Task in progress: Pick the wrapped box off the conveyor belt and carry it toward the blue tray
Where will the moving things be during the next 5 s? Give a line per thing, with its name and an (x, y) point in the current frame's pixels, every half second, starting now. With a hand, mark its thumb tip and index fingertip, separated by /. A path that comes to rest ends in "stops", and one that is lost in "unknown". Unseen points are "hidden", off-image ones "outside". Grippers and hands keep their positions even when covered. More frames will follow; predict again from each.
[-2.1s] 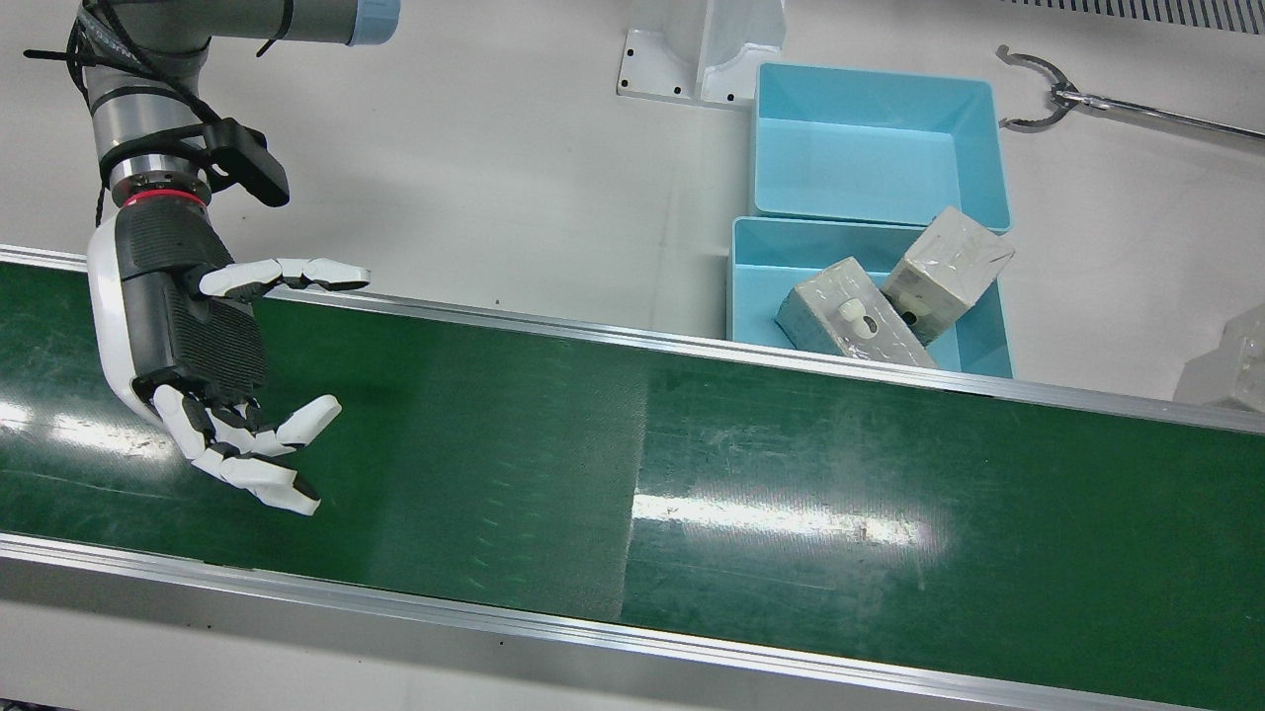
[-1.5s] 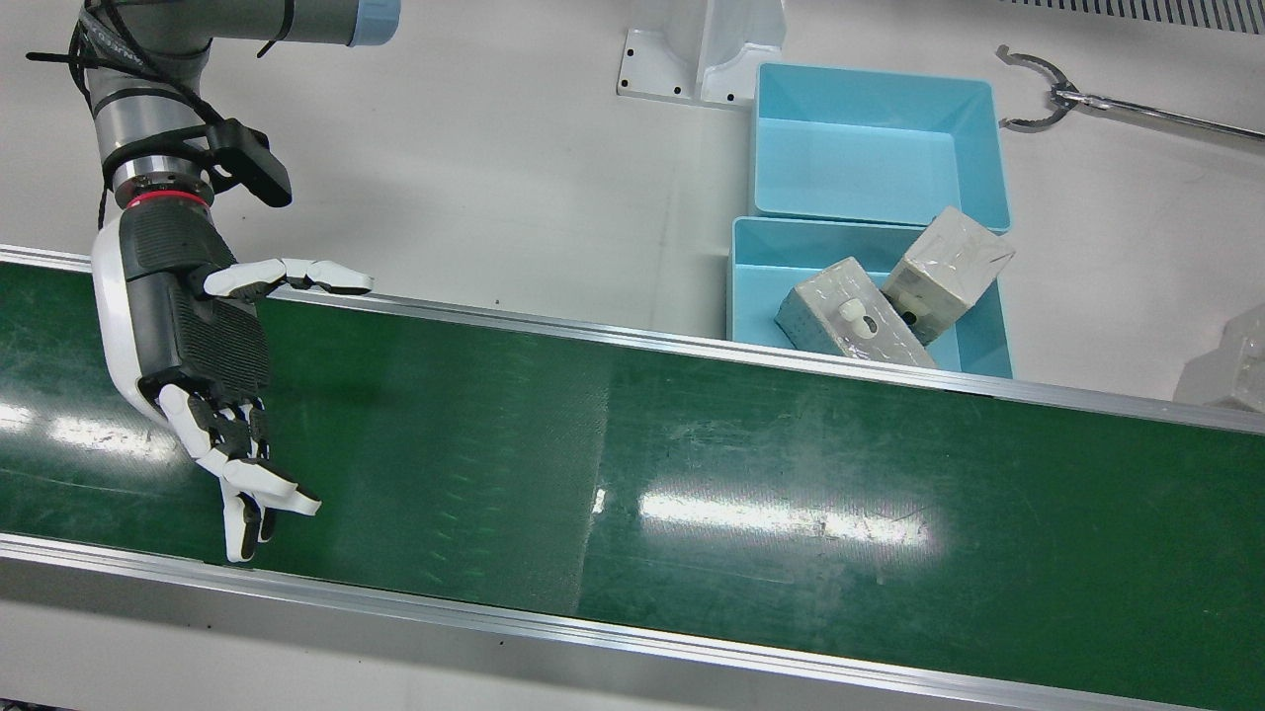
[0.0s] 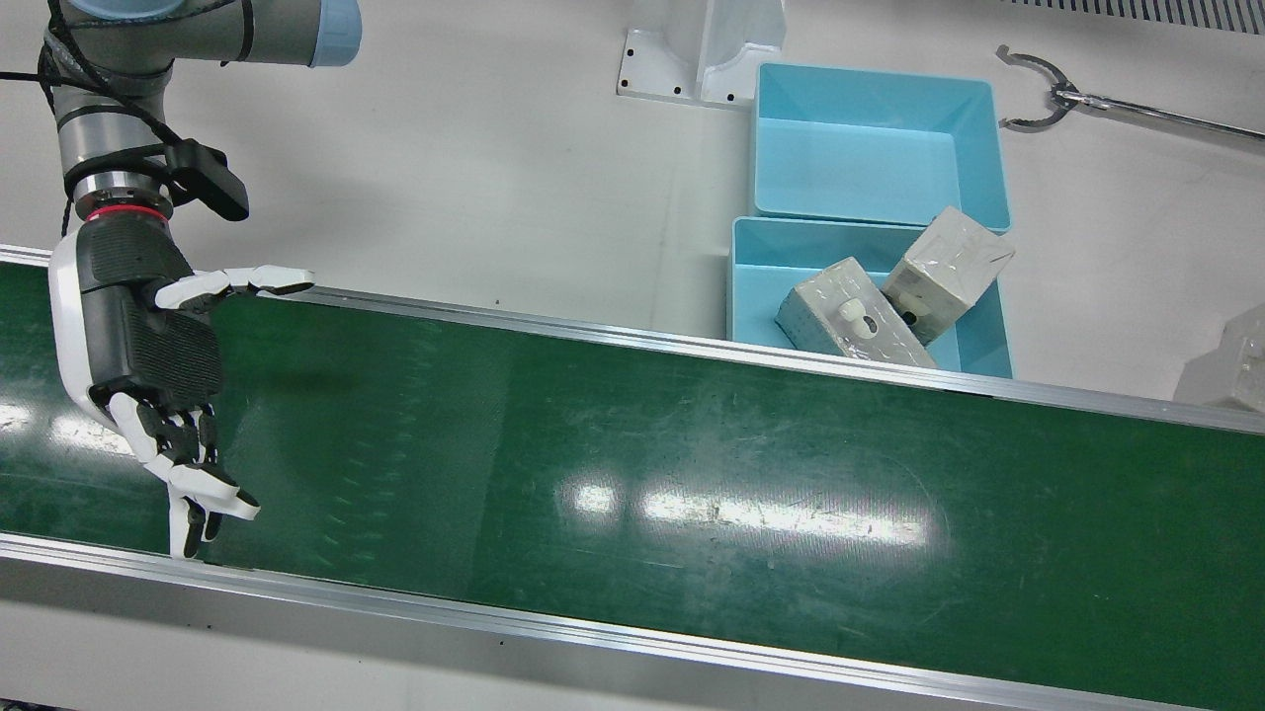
large plastic-wrapped box: hidden hidden hidden hidden hidden hidden (1256, 552) (1244, 545) (1233, 537) (1213, 530) (1189, 524)
five-fingered robot hand: (312, 280)/(257, 511) (320, 282)/(269, 508) (320, 282)/(269, 507) (320, 282)/(269, 506) (320, 281)/(269, 506) (320, 279)/(269, 507) (320, 278)/(269, 505) (322, 290)/(267, 487) (324, 303)/(265, 469) (298, 326)/(254, 429) (262, 353)/(238, 379)

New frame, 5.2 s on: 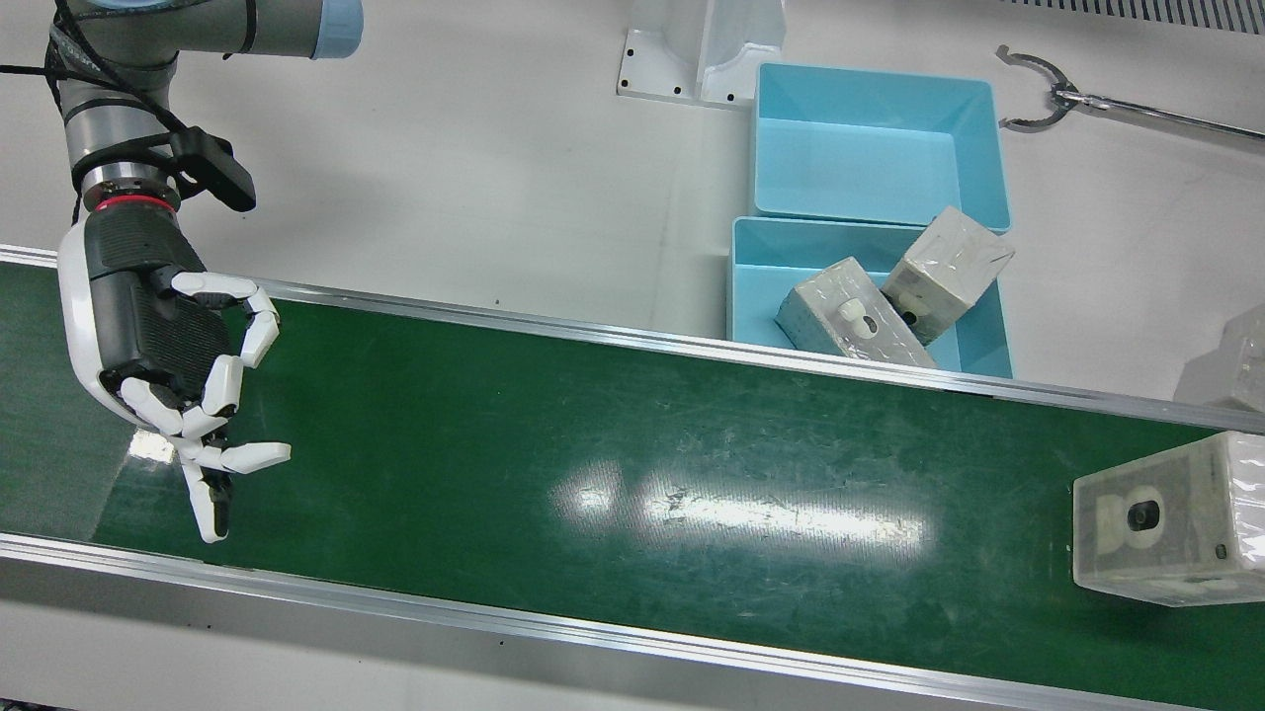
large plastic-wrapped box: (1182, 521) (1155, 515) (1128, 509) (1096, 503) (1056, 498) (1016, 492) (975, 486) (934, 480) (892, 473) (850, 468) (807, 463)
five-fingered robot hand: (251, 361)/(233, 363) (284, 322)/(254, 393) (317, 283)/(275, 422) (340, 259)/(291, 440) (346, 260)/(299, 439) (352, 261)/(306, 439) (350, 263)/(300, 439) (348, 266)/(294, 440) (348, 269)/(291, 442) (365, 272)/(307, 452) (382, 274)/(324, 463)

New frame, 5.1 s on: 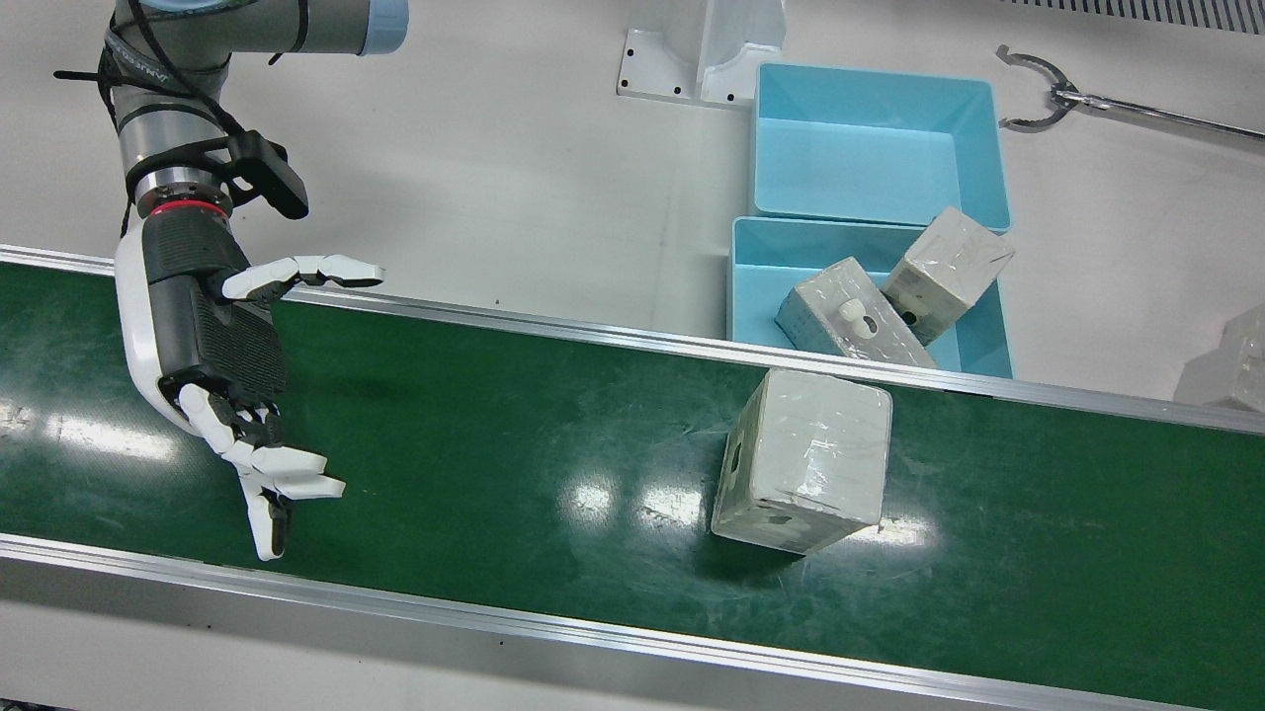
large plastic-wrapped box: (803, 462) (760, 456) (718, 449) (675, 443) (632, 437) (586, 431) (541, 425) (503, 419) (465, 413) (495, 357) (552, 281)
five-fingered robot hand: (383, 275)/(326, 464) (394, 278)/(340, 465) (404, 282)/(355, 465) (415, 286)/(369, 466) (436, 292)/(396, 464) (465, 297)/(424, 465) (494, 302)/(453, 466) (472, 305)/(425, 475) (446, 307)/(394, 485) (465, 261)/(441, 431) (502, 195)/(518, 350)

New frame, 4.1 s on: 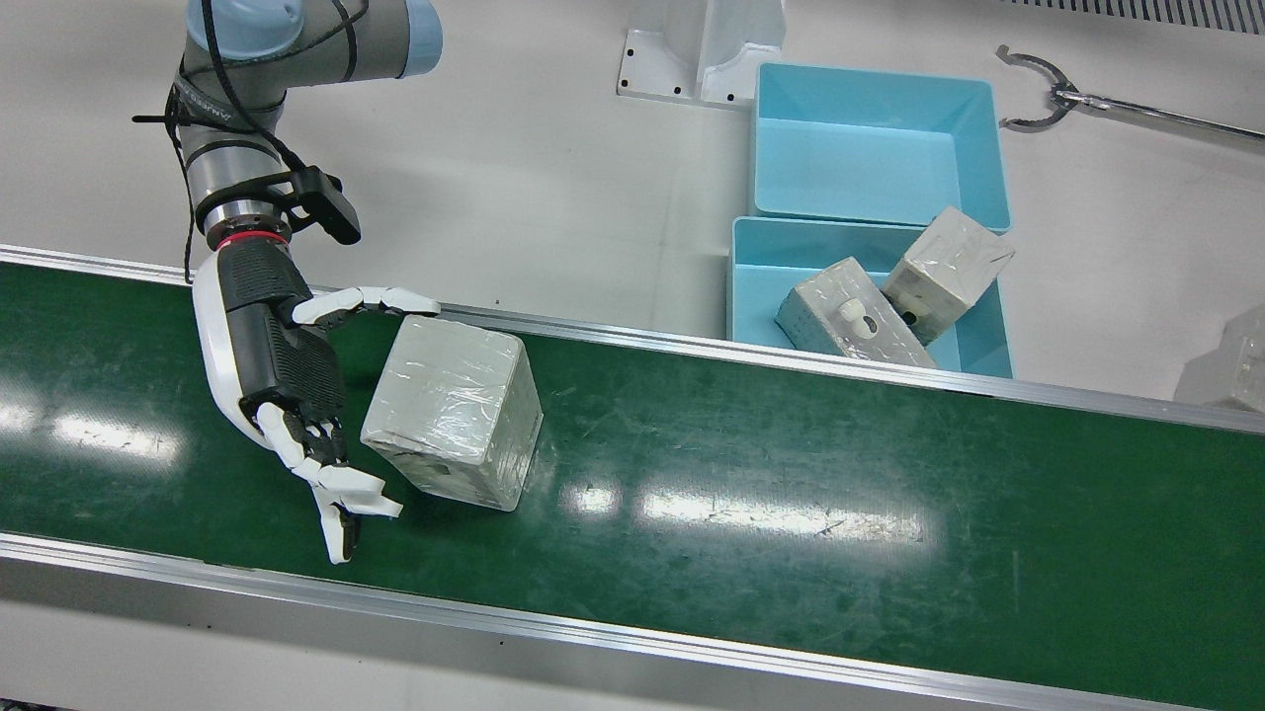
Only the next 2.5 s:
large plastic-wrapped box: (455, 411) (511, 335) (568, 260) (625, 184) (718, 184) (812, 187)
five-fingered robot hand: (439, 308)/(385, 488) (476, 242)/(463, 408) (513, 177)/(541, 328) (550, 111)/(618, 247) (668, 114)/(720, 241) (788, 119)/(822, 238)

